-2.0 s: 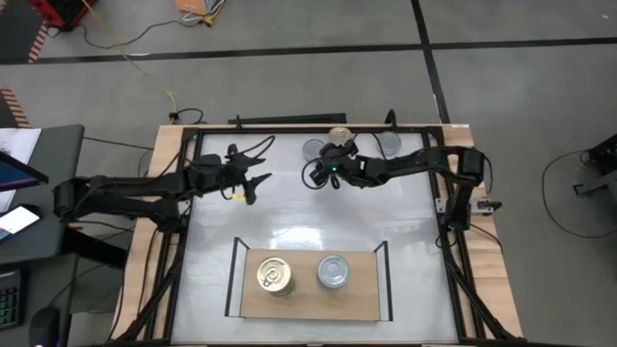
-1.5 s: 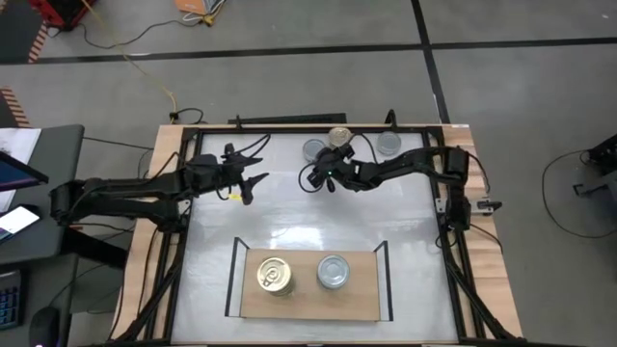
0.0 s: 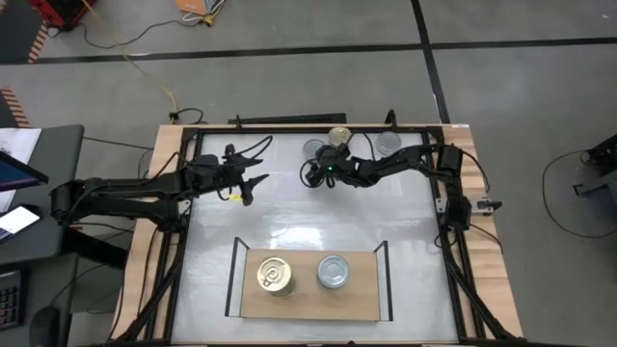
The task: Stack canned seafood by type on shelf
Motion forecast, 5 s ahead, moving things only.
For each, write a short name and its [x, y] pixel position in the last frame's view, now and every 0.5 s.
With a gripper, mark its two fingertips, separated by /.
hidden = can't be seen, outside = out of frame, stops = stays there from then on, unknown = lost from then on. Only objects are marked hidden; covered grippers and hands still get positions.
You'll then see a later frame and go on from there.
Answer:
silver can: [314, 150] [319, 160] [333, 176] stops
robot's left gripper: [263, 161]/[269, 173] [263, 162]/[268, 174] [263, 163]/[268, 175] [265, 168]/[269, 180] stops
robot's right gripper: [309, 162]/[319, 154] [317, 181]/[326, 172] [337, 192]/[346, 181] [329, 185]/[337, 172] [342, 183]/[351, 171] [345, 181]/[354, 172] [341, 179]/[349, 172] [358, 185]/[358, 185] [356, 183]/[359, 180] [331, 179]/[342, 164] [327, 182]/[335, 169]

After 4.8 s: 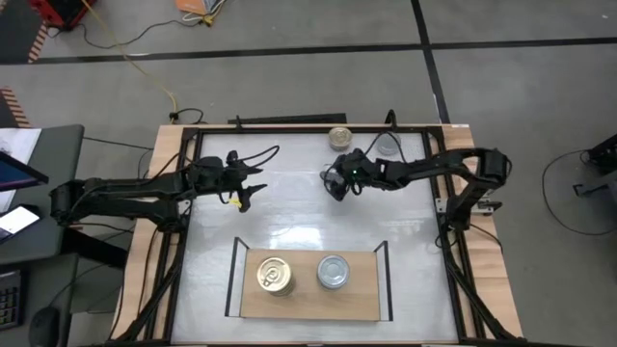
silver can: [333, 176] [338, 182] [341, 199] [338, 221] [334, 244] [332, 263] [333, 266] stops
robot's right gripper: [324, 180]/[336, 163] [333, 181]/[337, 173] [339, 199]/[340, 192] [343, 231]/[342, 227] [331, 263]/[331, 257] [328, 262]/[329, 256] [332, 268]/[335, 262] [335, 265]/[340, 261] [334, 264]/[340, 261] [335, 268]/[342, 263] [340, 263]/[347, 258]

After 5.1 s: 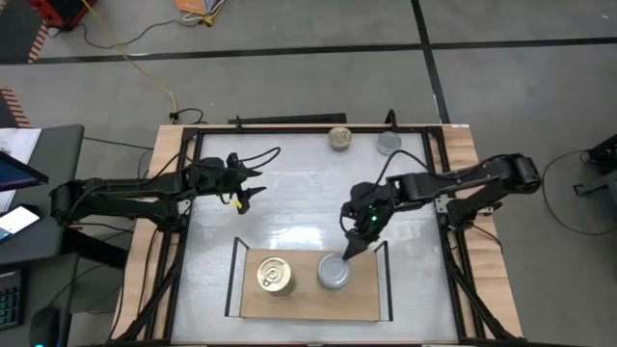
silver can: [389, 144] [389, 144] [389, 144] [389, 144] [379, 150] [364, 161] [348, 173] [348, 174] [348, 175] [346, 181] [345, 188]
robot's right gripper: [343, 260]/[350, 254] [376, 214]/[385, 201] [388, 178]/[399, 168] [391, 149]/[404, 144] [393, 161]/[406, 156] [388, 178]/[401, 171] [355, 176]/[362, 163] [331, 175]/[335, 159] [338, 181]/[340, 167] [347, 187]/[348, 177] [344, 189]/[345, 182]

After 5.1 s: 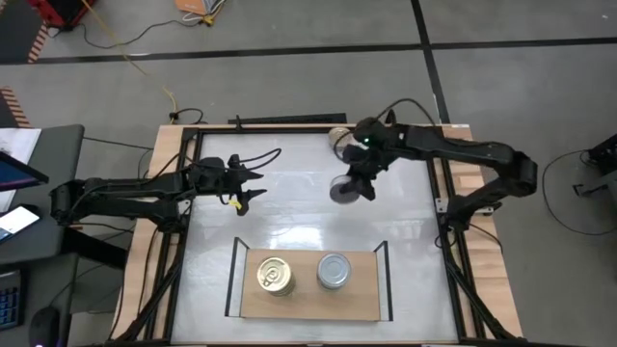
silver can: [344, 190] [344, 235] [335, 259] [335, 261] [335, 264] stops
robot's right gripper: [341, 192]/[341, 185] [342, 239]/[340, 233] [330, 264]/[330, 258] [328, 264]/[330, 256] [331, 265]/[335, 258] [328, 257]/[334, 250] [326, 253]/[331, 245] [333, 223]/[339, 212] [345, 176]/[354, 163] [343, 170]/[354, 161] [349, 138]/[361, 134]

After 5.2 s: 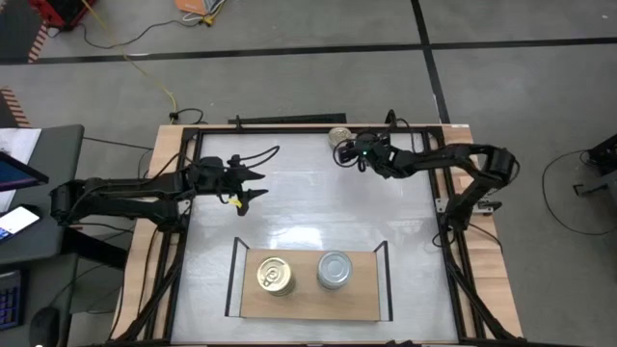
gold pull-tab can: [339, 139] [341, 150] [343, 162] [348, 167] [355, 168] [362, 169] [363, 170] [363, 170] [363, 170] [361, 168] [354, 165]
robot's right gripper: [347, 140]/[360, 136] [342, 142]/[355, 139] [344, 162]/[356, 156] [345, 176]/[356, 168] [352, 172]/[362, 165] [366, 186]/[373, 181] [361, 190]/[367, 183] [378, 176]/[389, 164] [368, 172]/[380, 157] [362, 181]/[370, 167] [357, 174]/[362, 165]

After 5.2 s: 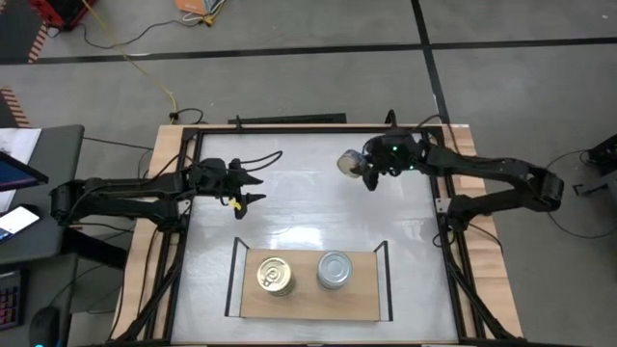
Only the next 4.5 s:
gold pull-tab can: [352, 164] [323, 195] [297, 227] [283, 254] [279, 265] stops
robot's left gripper: [264, 183]/[266, 195] [262, 176]/[265, 189] [259, 172]/[261, 186] [252, 185]/[252, 201] [249, 202]/[248, 219] [247, 210]/[245, 226] stops
robot's right gripper: [352, 171]/[357, 162] [334, 183]/[332, 176] [305, 232]/[302, 223] [288, 258]/[288, 252] [284, 266]/[286, 262] [280, 263]/[284, 260] [281, 264]/[285, 261] [280, 264]/[284, 260] [278, 263]/[284, 257] [281, 266]/[289, 260]

